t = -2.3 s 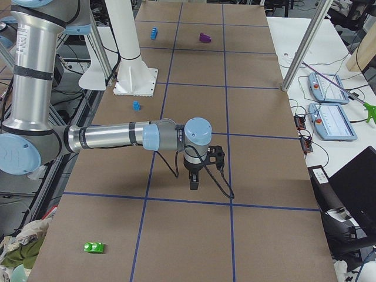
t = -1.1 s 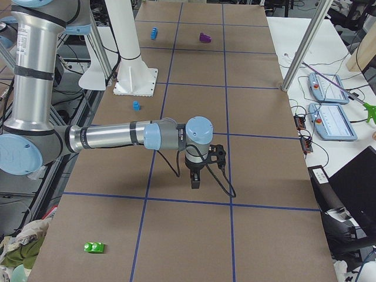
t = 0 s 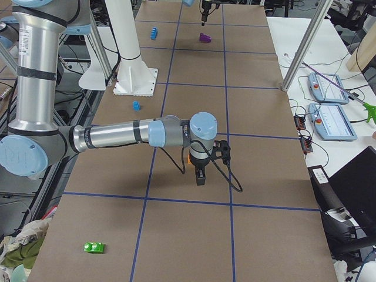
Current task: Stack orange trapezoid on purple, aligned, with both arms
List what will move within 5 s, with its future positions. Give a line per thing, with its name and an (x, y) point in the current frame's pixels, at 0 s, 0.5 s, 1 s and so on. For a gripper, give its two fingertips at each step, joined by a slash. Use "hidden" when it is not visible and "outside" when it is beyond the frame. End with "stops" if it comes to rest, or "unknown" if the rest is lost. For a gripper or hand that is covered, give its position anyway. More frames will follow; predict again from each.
purple trapezoid block: (205, 38) (206, 38) (206, 37) (207, 37) (209, 36) (209, 44) (206, 62) (206, 73) (208, 82) (206, 83) (204, 84)
robot's left gripper: (203, 25)/(201, 28) (201, 31)/(199, 35) (201, 36)/(199, 40) (202, 40)/(201, 41) (206, 35)/(206, 37) (206, 45)/(206, 47) (201, 61)/(200, 64) (202, 77)/(202, 80) (202, 83)/(202, 86) stops
robot's right gripper: (197, 163)/(199, 182) (197, 163)/(199, 183) (197, 164)/(199, 184) (197, 163)/(199, 183) (200, 162)/(203, 181) (201, 156)/(203, 175) (200, 153)/(202, 172) stops

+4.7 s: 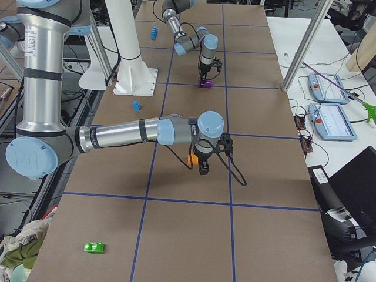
robot's left gripper: (200, 84)/(200, 87) (200, 85)/(200, 88) (200, 85)/(200, 88) (200, 81)/(200, 89) (205, 71)/(206, 78) (205, 57)/(206, 63) stops
robot's right gripper: (198, 152)/(201, 171) (198, 151)/(201, 170) (198, 151)/(202, 170) (199, 150)/(202, 169) (200, 146)/(203, 164) (196, 147)/(198, 163) (193, 147)/(193, 163) (192, 150)/(192, 166) (190, 153)/(190, 167) (190, 156)/(191, 170) (192, 157)/(193, 166)

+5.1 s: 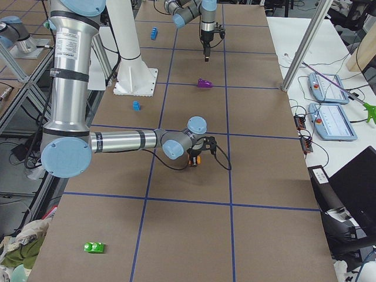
orange trapezoid block: (194, 159) (200, 144) (204, 127) (203, 105) (202, 83) (203, 75) (204, 74) (203, 76) stops
robot's left gripper: (204, 56)/(206, 63) (204, 55)/(205, 62) (200, 47)/(200, 53) (199, 40)/(197, 46) (199, 35)/(196, 42) stops
robot's right gripper: (192, 157)/(193, 166) (194, 147)/(195, 153) (207, 123)/(207, 128) (209, 95)/(209, 100) (201, 78)/(201, 82) (203, 73)/(202, 77) (203, 74)/(203, 77) (201, 76)/(201, 79) stops

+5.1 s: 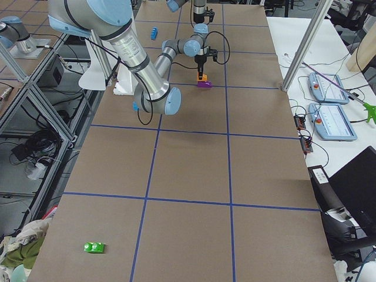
robot's left gripper: (198, 36)/(196, 42) (198, 36)/(196, 42) (199, 36)/(196, 42) (199, 36)/(196, 42) (198, 36)/(196, 42) (199, 36)/(196, 42) (199, 36)/(197, 42) (199, 36)/(197, 42) (199, 34)/(196, 41) (202, 27)/(199, 33) (207, 12)/(203, 17)
robot's right gripper: (200, 77)/(200, 80) (201, 77)/(201, 80) (201, 78)/(201, 81) (201, 78)/(201, 81) (200, 79)/(200, 82) (200, 79)/(200, 82) (199, 78)/(200, 82) (200, 73)/(200, 81) (204, 78)/(203, 87) (211, 99)/(210, 111) (213, 131)/(214, 147)

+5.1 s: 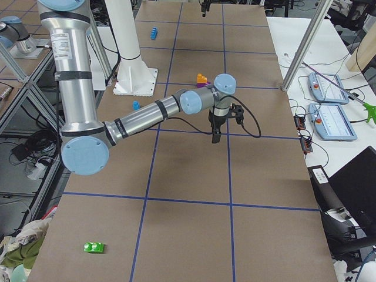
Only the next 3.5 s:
robot's left gripper: (208, 10)/(204, 15) (208, 3)/(205, 8) (206, 0)/(204, 5) stops
robot's right gripper: (212, 137)/(214, 154) (203, 167)/(206, 187) (199, 174)/(202, 194) stops

